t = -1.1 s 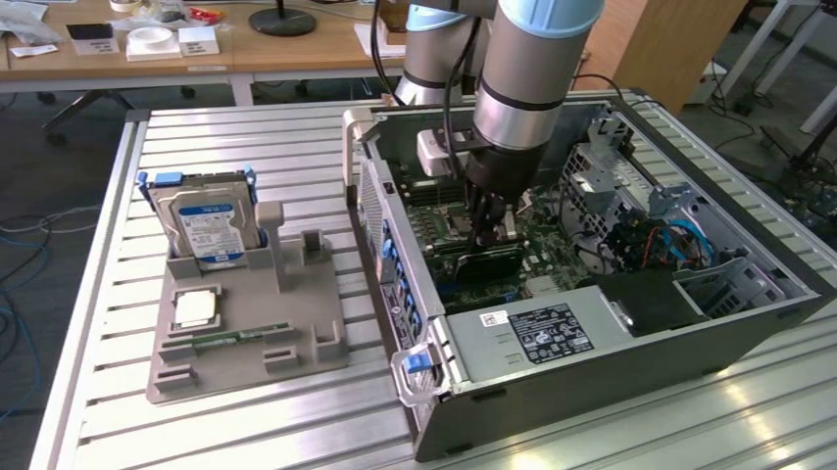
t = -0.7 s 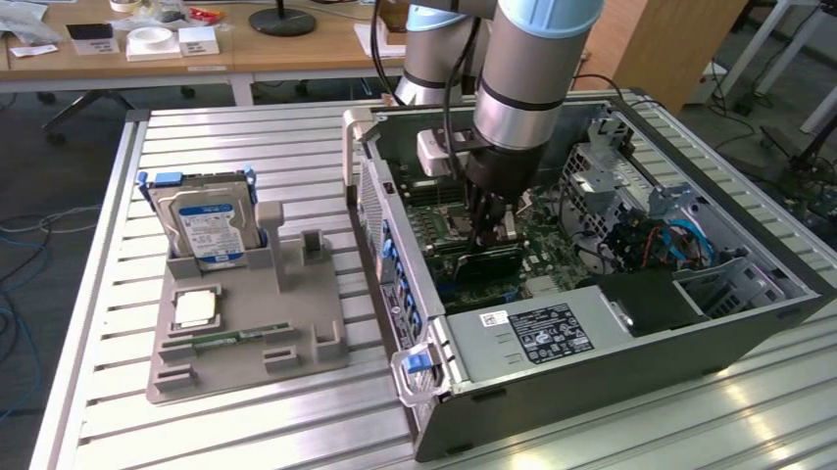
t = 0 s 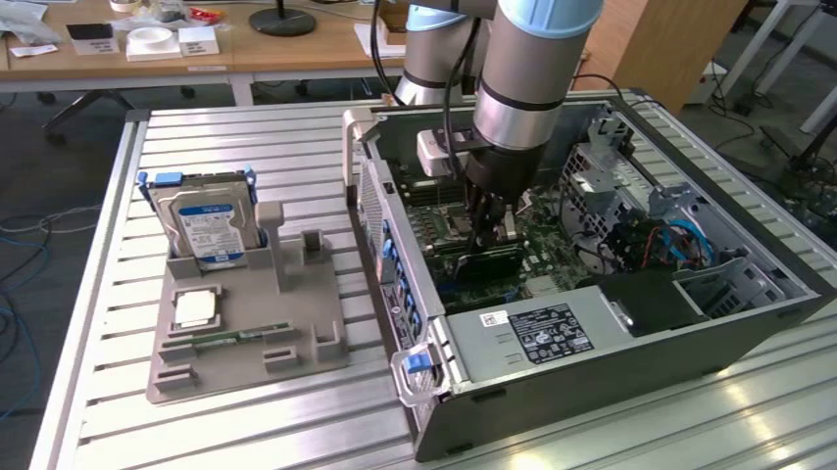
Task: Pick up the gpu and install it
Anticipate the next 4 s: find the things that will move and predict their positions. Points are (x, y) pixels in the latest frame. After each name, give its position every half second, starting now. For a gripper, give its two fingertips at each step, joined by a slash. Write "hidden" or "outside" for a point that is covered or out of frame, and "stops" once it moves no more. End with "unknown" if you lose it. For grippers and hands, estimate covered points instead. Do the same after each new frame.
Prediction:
gripper: (475, 249)/(475, 250) (476, 248)/(476, 249) (477, 242)/(478, 243) (479, 236)/(479, 236) (482, 228)/(482, 229) (485, 220)/(485, 221) (488, 213)/(488, 213) stops

